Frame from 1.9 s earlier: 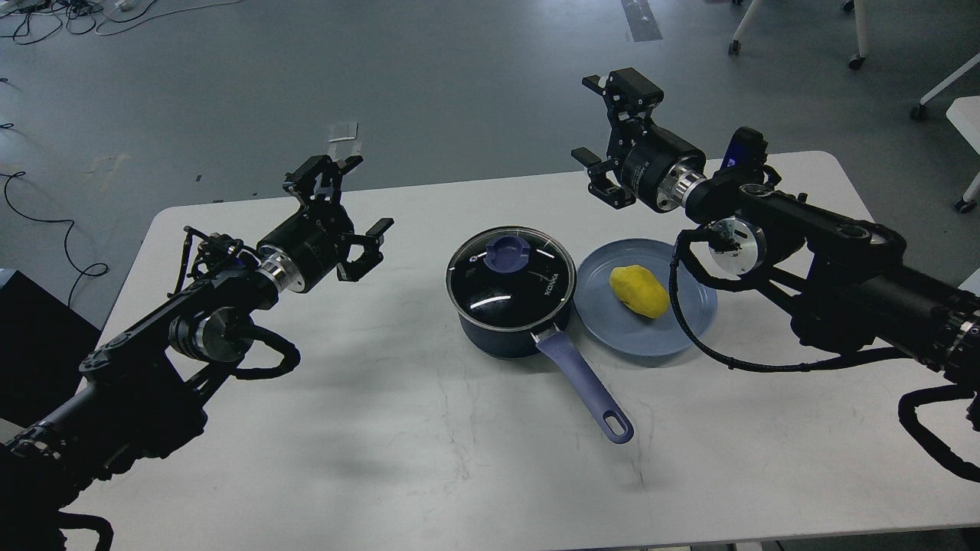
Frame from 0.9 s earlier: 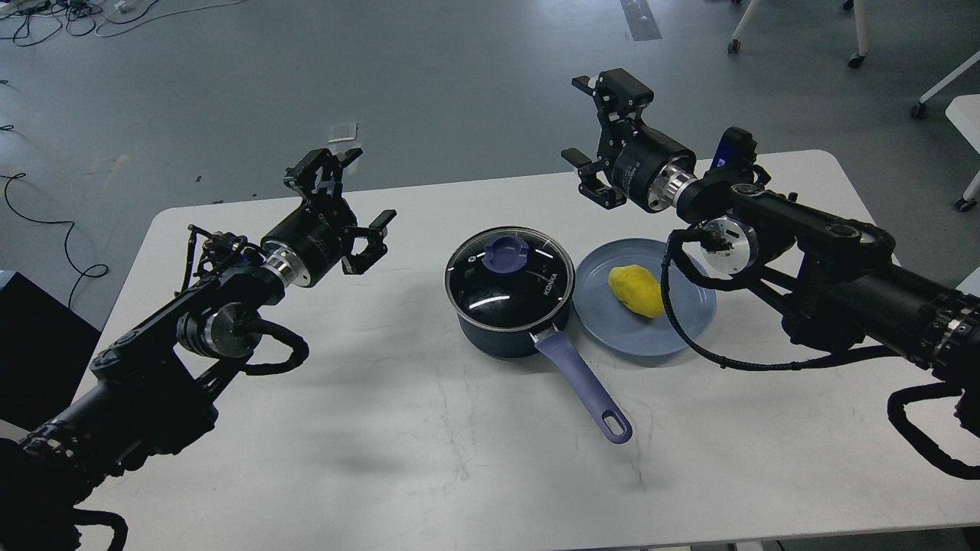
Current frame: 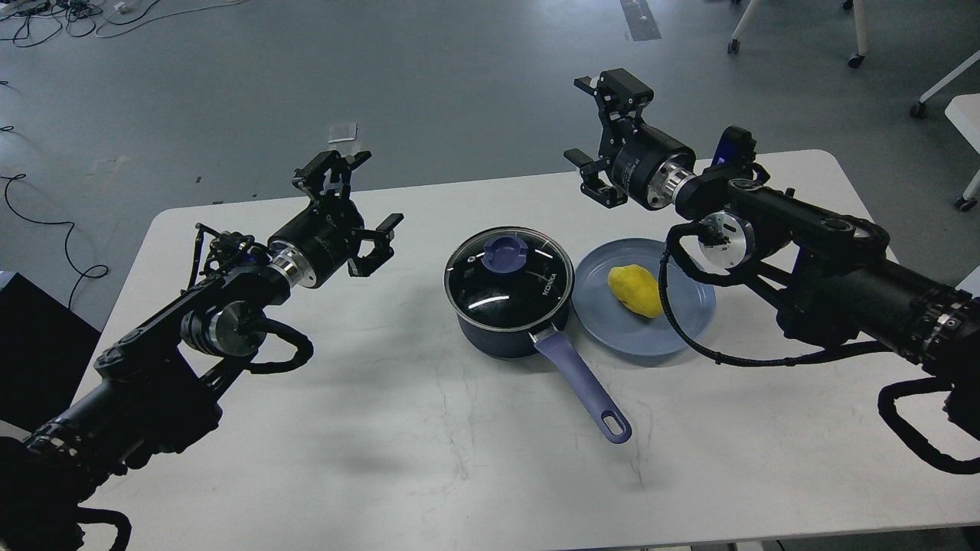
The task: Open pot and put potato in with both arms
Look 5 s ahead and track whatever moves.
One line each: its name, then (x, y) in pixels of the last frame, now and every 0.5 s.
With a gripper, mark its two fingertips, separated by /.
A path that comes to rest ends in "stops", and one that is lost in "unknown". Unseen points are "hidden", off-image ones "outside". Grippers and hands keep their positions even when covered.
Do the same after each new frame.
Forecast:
glass lid with blue knob: (510, 277) (510, 277) (510, 277) (510, 277) (510, 277) (510, 277) (510, 277) (477, 274) (392, 265) (341, 300) (328, 311)
robot's left gripper: (366, 153)/(399, 209) (365, 115)/(382, 172) (497, 150)/(454, 135) (544, 253)/(504, 209) (533, 263)/(494, 221) (534, 276)/(496, 233) (535, 277)/(515, 253) (531, 265)/(516, 247) (457, 212)/(441, 196) (333, 308)/(316, 296) (335, 322)/(290, 298)
robot's right gripper: (575, 81)/(563, 148) (581, 86)/(568, 152) (660, 62)/(634, 128) (700, 88)/(671, 150) (713, 85)/(683, 147) (713, 85)/(683, 147) (718, 91)/(688, 153) (720, 97)/(690, 159) (718, 97)/(688, 158) (716, 88)/(687, 150) (716, 81)/(687, 144)

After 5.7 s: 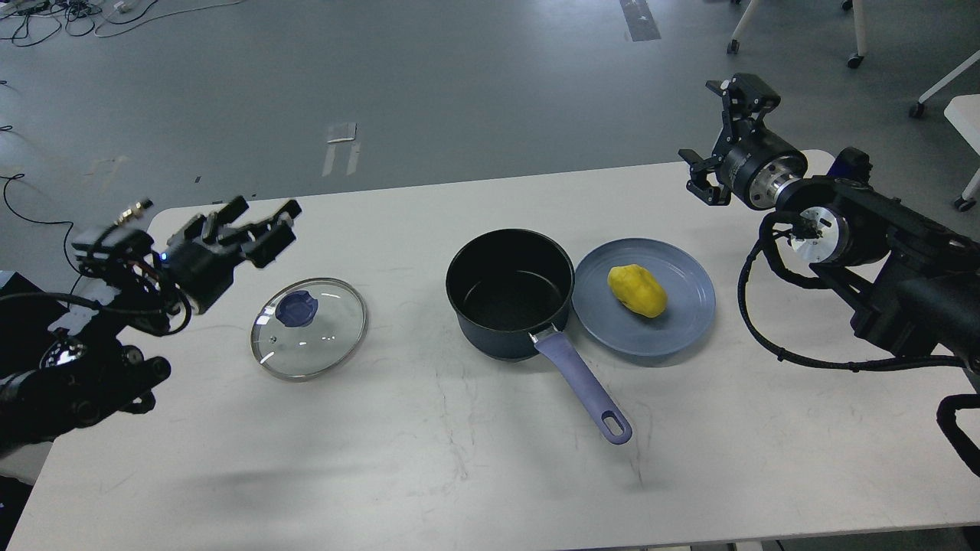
yellow potato: (637, 291) (637, 291) (637, 291) (638, 290) (639, 289) (630, 269) (578, 179) (522, 263) (506, 277) (507, 287) (507, 291)
robot's left gripper: (304, 228)/(256, 222) (327, 21)/(351, 91) (356, 80)/(379, 145) (339, 87)/(366, 150) (334, 89)/(359, 151) (334, 91)/(359, 153) (336, 92)/(359, 154) (332, 90)/(355, 152) (323, 85)/(349, 147) (303, 96)/(339, 157) (332, 103)/(368, 163)
robot's right gripper: (709, 83)/(681, 146) (648, 95)/(666, 144) (621, 244)/(661, 235) (599, 283)/(638, 266) (619, 292)/(635, 284) (633, 285)/(638, 282) (588, 176)/(592, 173) (492, 275)/(530, 243) (479, 144)/(521, 157) (610, 15)/(589, 88) (600, 31)/(581, 103)

